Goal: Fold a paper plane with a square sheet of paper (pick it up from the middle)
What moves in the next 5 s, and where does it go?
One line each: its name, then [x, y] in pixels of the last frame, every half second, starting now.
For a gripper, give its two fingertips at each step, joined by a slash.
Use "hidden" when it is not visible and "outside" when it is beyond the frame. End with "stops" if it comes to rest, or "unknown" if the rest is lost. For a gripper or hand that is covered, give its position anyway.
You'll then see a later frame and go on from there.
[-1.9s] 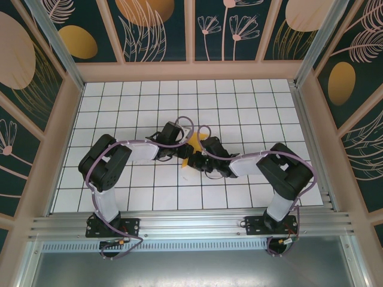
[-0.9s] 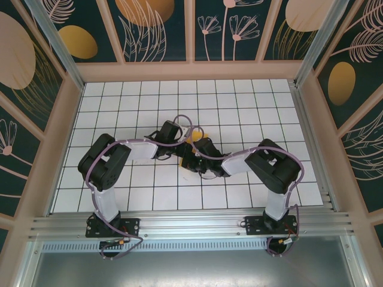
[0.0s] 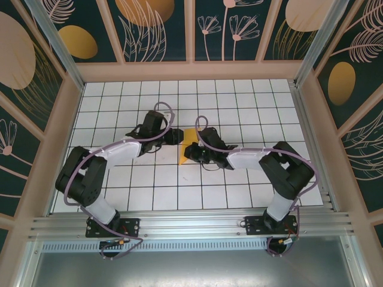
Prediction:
robot's left gripper: [175, 135]/[182, 135] [158, 136]/[166, 134] [160, 136]/[168, 135] [160, 137]/[168, 135] [158, 135]/[167, 134] [158, 135]/[166, 134] [158, 136]/[166, 134] [157, 136]/[166, 134] [159, 136]/[168, 135] [172, 139]/[175, 139] [186, 145]/[187, 145]
robot's right gripper: [185, 154]/[186, 154] [179, 156]/[180, 157] [179, 156]/[180, 156] [179, 156]/[180, 157] [176, 156]/[177, 156] [176, 158]/[177, 158] [177, 161]/[178, 161] [175, 162]/[176, 163] [176, 161]/[178, 161] [204, 143]/[208, 145] [199, 146]/[204, 148]

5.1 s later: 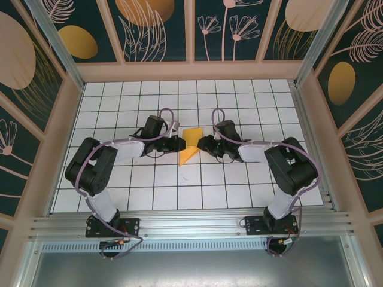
folded yellow paper: [191, 143] [190, 143] [190, 144] [189, 148] [188, 151] stops
robot's left gripper: [186, 147]/[187, 146] [185, 149]/[186, 149] [185, 150]/[185, 150] [178, 151]/[183, 151] [178, 161]/[184, 163] [178, 165]/[184, 167] [179, 163]/[184, 165] [178, 161]/[185, 165] [178, 162]/[183, 164] [180, 163]/[181, 163] [182, 164]/[182, 164]
robot's right gripper: [198, 145]/[203, 148] [194, 144]/[199, 147] [193, 143]/[195, 145] [192, 148]/[193, 149] [191, 153]/[191, 153] [191, 153]/[192, 153] stops

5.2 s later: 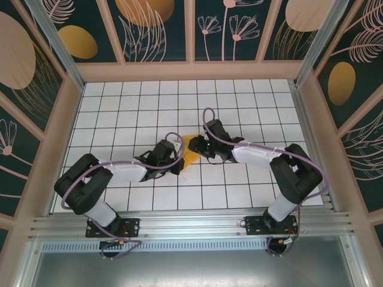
robot's right gripper: [190, 146]/[196, 149] [198, 146]/[203, 148] [191, 152]/[193, 153] [192, 155]/[193, 156] [192, 155]/[194, 156] [192, 155]/[194, 155] [192, 155]/[194, 155] [192, 154]/[193, 155] [192, 154]/[193, 154] [192, 154]/[193, 154] [185, 147]/[186, 147]

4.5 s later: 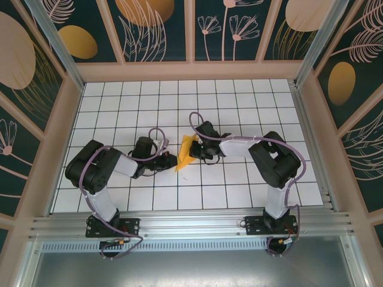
robot's left gripper: [180, 162]/[180, 162] [180, 162]/[180, 162] [180, 162]/[180, 162] [180, 162]/[180, 162] [179, 162]/[181, 161] [179, 162]/[179, 162] [179, 162]/[179, 162] [179, 162]/[179, 162] [179, 162]/[179, 162] [178, 162]/[178, 162] [172, 160]/[176, 158]
robot's right gripper: [192, 154]/[193, 154] [185, 147]/[186, 147] [183, 149]/[184, 149] [185, 149]/[186, 149] [186, 149]/[186, 150] [185, 149]/[186, 149] [183, 146]/[184, 146] [180, 146]/[182, 147] [184, 145]/[185, 145] [182, 148]/[183, 149] [182, 149]/[183, 150]

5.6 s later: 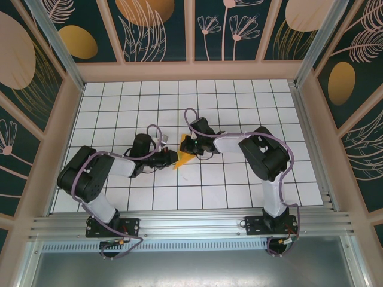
robot's left gripper: [180, 158]/[181, 158] [180, 161]/[180, 160] [178, 161]/[179, 160] [180, 161]/[181, 161] [179, 164]/[180, 164] [178, 164]/[178, 164] [174, 158]/[176, 157] [170, 159]/[172, 158] [173, 159]/[174, 158] [180, 156]/[181, 155] [179, 159]/[179, 159]

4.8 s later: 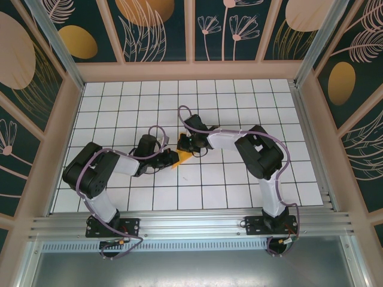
robot's right gripper: [180, 148]/[181, 148] [180, 147]/[181, 147] [180, 149]/[181, 150] [184, 148]/[185, 148] [186, 142]/[188, 142] [192, 135]/[193, 136] [202, 129]/[204, 130] [189, 157]/[193, 158] [191, 160]/[196, 162] [193, 164]/[197, 165] [190, 160]/[194, 161]

